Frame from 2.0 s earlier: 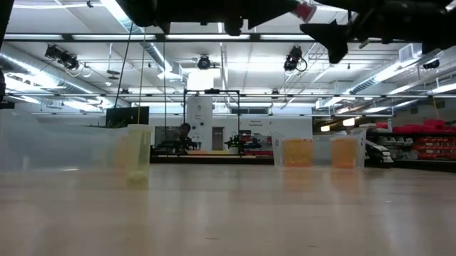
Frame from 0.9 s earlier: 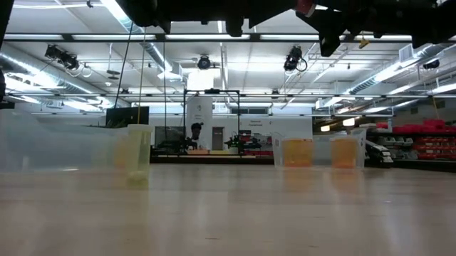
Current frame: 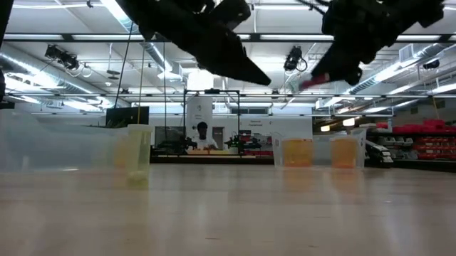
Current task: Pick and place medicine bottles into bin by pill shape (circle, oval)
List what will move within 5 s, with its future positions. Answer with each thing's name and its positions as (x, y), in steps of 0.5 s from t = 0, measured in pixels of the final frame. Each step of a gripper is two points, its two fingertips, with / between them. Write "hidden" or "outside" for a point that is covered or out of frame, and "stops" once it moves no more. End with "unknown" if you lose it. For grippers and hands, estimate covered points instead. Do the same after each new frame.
clear bottle with pink pills: (309, 82) (354, 130) (388, 153) (388, 155) (388, 156) (388, 156) (388, 156) (388, 156) (388, 156) (383, 151) (356, 122)
robot's left gripper: (269, 82)/(270, 82) (221, 129)/(218, 129) (183, 145)/(175, 145) (196, 139)/(189, 139) (209, 132)/(203, 132) (208, 133)/(202, 133) (208, 133)/(202, 133) (209, 129)/(203, 128) (209, 127)/(203, 126) (209, 127)/(203, 126) (253, 91)/(250, 87)
robot's right gripper: (310, 73)/(310, 81) (356, 122)/(357, 124) (391, 145)/(388, 146) (382, 147)/(379, 147) (379, 113)/(376, 116) (431, 144)/(422, 143) (407, 157)/(405, 155) (395, 164)/(394, 159) (389, 165)/(389, 161) (381, 164)/(381, 162) (352, 133)/(350, 132)

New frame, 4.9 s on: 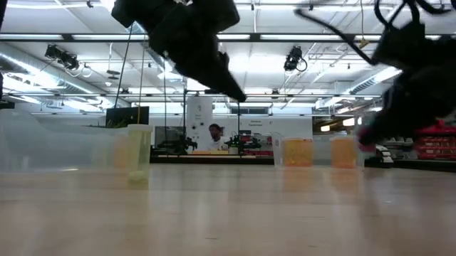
clear bottle with pink pills: (367, 133) (323, 93) (292, 67) (282, 58) (274, 59) (274, 60) (273, 62) (274, 61) (276, 56) (279, 50) (282, 42)
robot's left gripper: (244, 99)/(241, 97) (272, 69)/(271, 62) (283, 50)/(285, 39) (283, 48)/(287, 39) (283, 48)/(286, 41) (282, 50)/(284, 45) (282, 51)/(284, 46) (282, 48)/(285, 44) (284, 44)/(286, 39) (287, 37)/(290, 31) (289, 32)/(292, 25)
robot's right gripper: (362, 145)/(362, 143) (313, 99)/(311, 101) (284, 75)/(283, 79) (271, 61)/(270, 66) (267, 64)/(266, 68) (267, 64)/(266, 70) (276, 81)/(274, 87) (287, 82)/(284, 86) (314, 90)/(311, 98) (281, 72)/(278, 79) (270, 58)/(269, 64)

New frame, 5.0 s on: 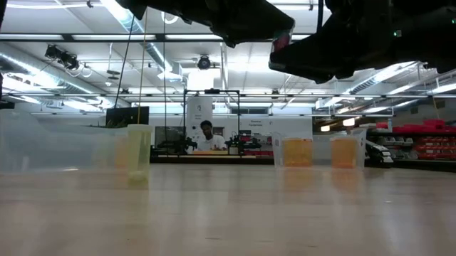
clear bottle with pink pills: (282, 42) (282, 46) (283, 58) (268, 92) (259, 77) (259, 78) (257, 79) (246, 88) (206, 114) (171, 117) (135, 120)
robot's left gripper: (289, 32)/(292, 25) (290, 30)/(293, 24) (280, 53)/(283, 46) (266, 65)/(269, 54) (257, 75)/(255, 68) (257, 73)/(256, 69) (257, 73)/(256, 70) (252, 78)/(251, 75) (209, 109)/(206, 107) (167, 125)/(161, 125) (143, 119)/(136, 120)
robot's right gripper: (270, 58)/(269, 64) (269, 62)/(268, 66) (272, 77)/(271, 80) (267, 117)/(267, 118) (256, 101)/(255, 102) (255, 101)/(255, 103) (254, 102)/(253, 104) (262, 110)/(260, 113) (299, 119)/(295, 121) (308, 134)/(308, 132) (305, 129)/(306, 129)

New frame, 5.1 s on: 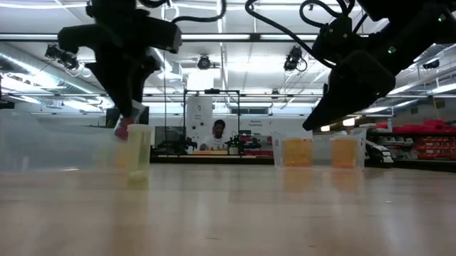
clear bottle with pink pills: (128, 121) (105, 108) (92, 114) (93, 135) (92, 144) (92, 148) stops
robot's left gripper: (135, 115)/(129, 116) (108, 105)/(103, 104) (97, 103)/(93, 102) (96, 127)/(94, 127) (93, 139)/(93, 140) (93, 135)/(94, 136) (103, 115)/(102, 113) (111, 116)/(99, 107) (128, 118)/(109, 111) (155, 131)/(135, 131) (153, 136)/(142, 137)
robot's right gripper: (304, 128)/(304, 128) (296, 119)/(296, 120) (295, 118)/(295, 119) (293, 116)/(294, 117) stops

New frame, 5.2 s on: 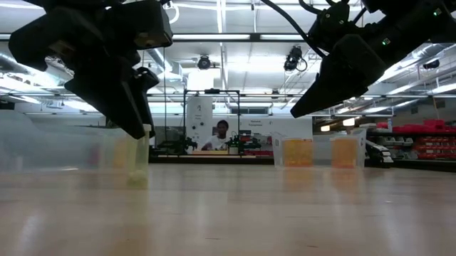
yellow pill bottle: (138, 153) (133, 152) (137, 153) (157, 165) (157, 170) (149, 171) (153, 170) (156, 170) (158, 170) (162, 169) (149, 158)
robot's left gripper: (151, 136)/(144, 136) (127, 114)/(120, 112) (124, 125)/(110, 124) (139, 128)/(112, 130) (173, 142)/(151, 146) (175, 151)/(148, 153) (168, 164)/(138, 171) (172, 174)/(146, 182) (167, 176)/(152, 181) (166, 176)/(153, 179) (152, 162)/(138, 163)

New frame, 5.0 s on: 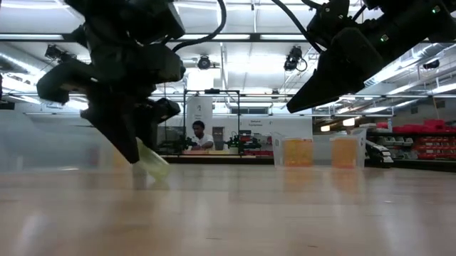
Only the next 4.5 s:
yellow pill bottle: (149, 158) (118, 138) (85, 110) (72, 113) (60, 117) (53, 127) (50, 140) (49, 146) stops
robot's left gripper: (152, 162)/(138, 163) (121, 142)/(106, 139) (88, 113)/(74, 108) (65, 108)/(50, 105) (65, 104)/(52, 103) (47, 125)/(33, 127) (47, 139)/(33, 141) (53, 143)/(38, 145) (51, 139)/(26, 142) (45, 119)/(18, 123)

